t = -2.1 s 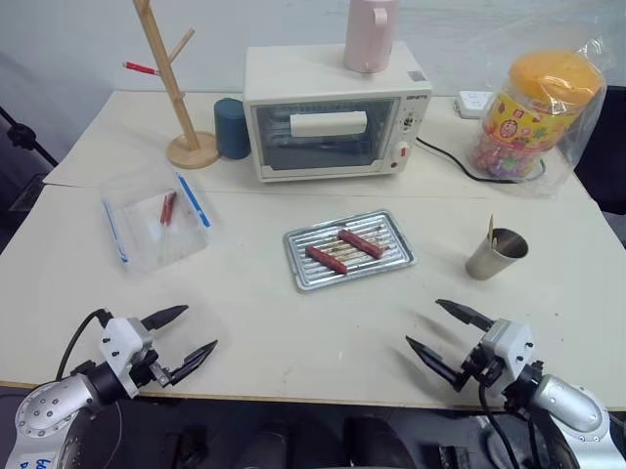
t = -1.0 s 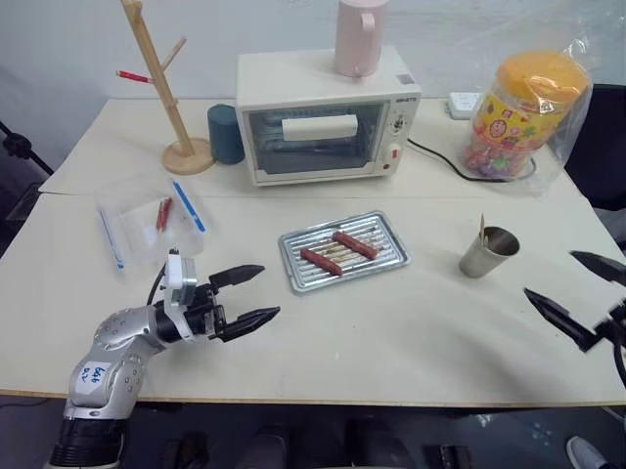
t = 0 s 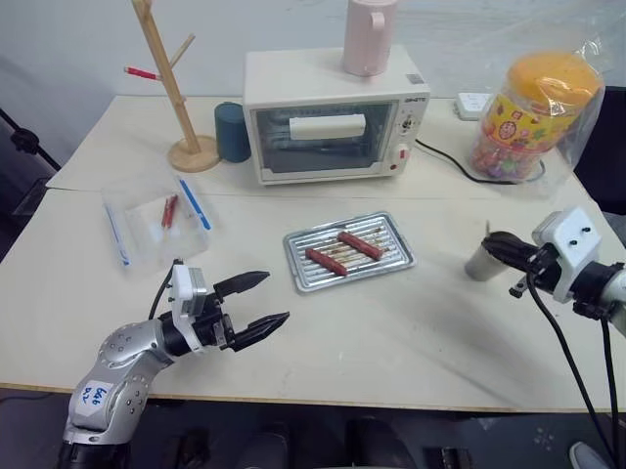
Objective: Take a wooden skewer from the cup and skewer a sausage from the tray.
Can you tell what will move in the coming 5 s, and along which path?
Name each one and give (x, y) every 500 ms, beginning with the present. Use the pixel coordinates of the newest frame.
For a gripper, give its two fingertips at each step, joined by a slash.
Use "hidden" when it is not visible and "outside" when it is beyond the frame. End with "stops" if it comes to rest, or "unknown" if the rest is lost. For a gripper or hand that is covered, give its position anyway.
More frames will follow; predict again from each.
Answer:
wooden skewer: (487, 246) (468, 224) (440, 200) (359, 211) (317, 223) (312, 226) (313, 220) (314, 226) (312, 226) (291, 239) (231, 266)
left gripper: (270, 274)/(291, 314) (275, 258)/(294, 298) (281, 238)/(299, 278) (292, 220)/(310, 253) (305, 220)/(319, 244) (310, 224)/(317, 237) (305, 217)/(313, 230) (304, 219)/(315, 235) (315, 227)/(324, 239) (295, 240)/(299, 244) (234, 268)/(238, 271)
right gripper: (481, 242)/(488, 234) (477, 204)/(481, 199) (470, 159)/(474, 154) (394, 167)/(397, 162) (346, 183)/(349, 179) (342, 187)/(346, 183) (345, 186)/(348, 182) (345, 185)/(348, 182) (343, 184)/(346, 181) (357, 215)/(364, 205) (388, 290)/(407, 262)

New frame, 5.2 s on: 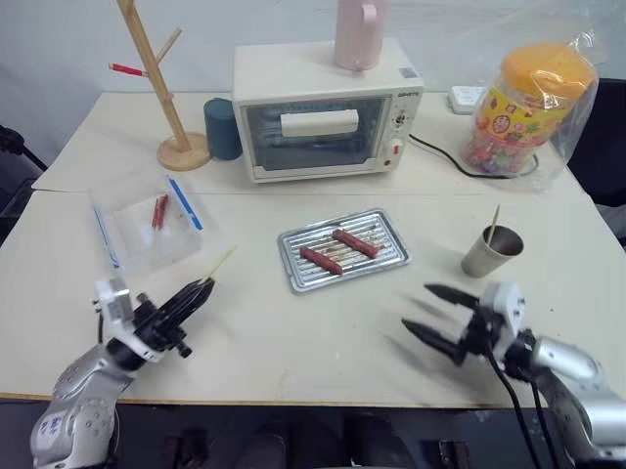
wooden skewer: (206, 277) (204, 278) (213, 276) (215, 276) (217, 273) (218, 273) (219, 274) (227, 284) (257, 299) (285, 307) (291, 303)
red sausage: (355, 242) (355, 242) (353, 242) (352, 242) (349, 242) (349, 243) (350, 243) (358, 244) (367, 271) (367, 291) (365, 294)
left gripper: (210, 278)/(214, 281) (207, 280)/(211, 284) (217, 275)/(222, 278) (221, 274)/(226, 278) (222, 273)/(227, 276) (223, 273)/(227, 276) (224, 273)/(228, 276) (230, 284)/(235, 288) (257, 298)/(262, 305) (281, 304)/(285, 313) (287, 302)/(291, 311)
right gripper: (401, 320)/(424, 285) (367, 278)/(389, 245) (335, 252)/(358, 226) (330, 246)/(348, 227) (335, 245)/(346, 232) (337, 246)/(347, 234) (338, 246)/(347, 234) (343, 249)/(349, 237) (351, 281)/(351, 268) (353, 303)/(350, 289) (351, 306)/(348, 292)

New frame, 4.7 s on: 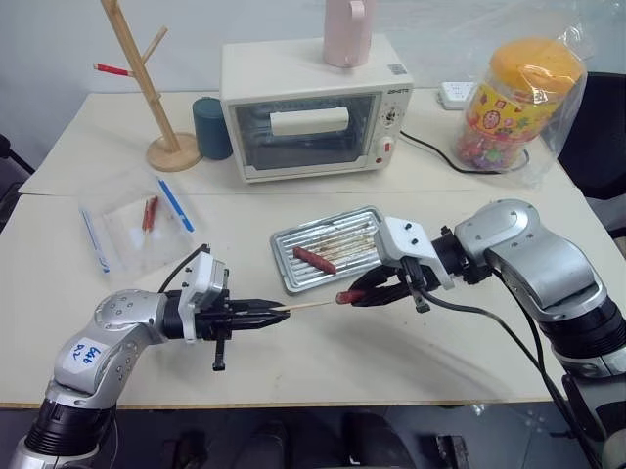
wooden skewer: (291, 308) (291, 303) (291, 307) (293, 306) (295, 307) (298, 308) (297, 307) (295, 306) (177, 234) (111, 199) (147, 234)
red sausage: (366, 292) (365, 295) (364, 295) (364, 295) (362, 295) (357, 295) (348, 294) (339, 292) (192, 191) (112, 162) (146, 213)
left gripper: (287, 305)/(291, 314) (287, 302)/(291, 311) (287, 305)/(291, 313) (290, 304)/(293, 313) (291, 305)/(295, 313) (294, 306)/(298, 314) (293, 306)/(297, 313) (291, 305)/(295, 313) (174, 240)/(181, 242) (113, 202)/(119, 202) (149, 220)/(185, 230)
right gripper: (352, 304)/(349, 290) (350, 307)/(348, 292) (350, 307)/(347, 292) (350, 307)/(347, 292) (348, 308)/(345, 293) (346, 306)/(343, 287) (346, 300)/(341, 273) (347, 293)/(339, 259) (402, 284)/(428, 234) (371, 276)/(405, 227) (383, 294)/(413, 246)

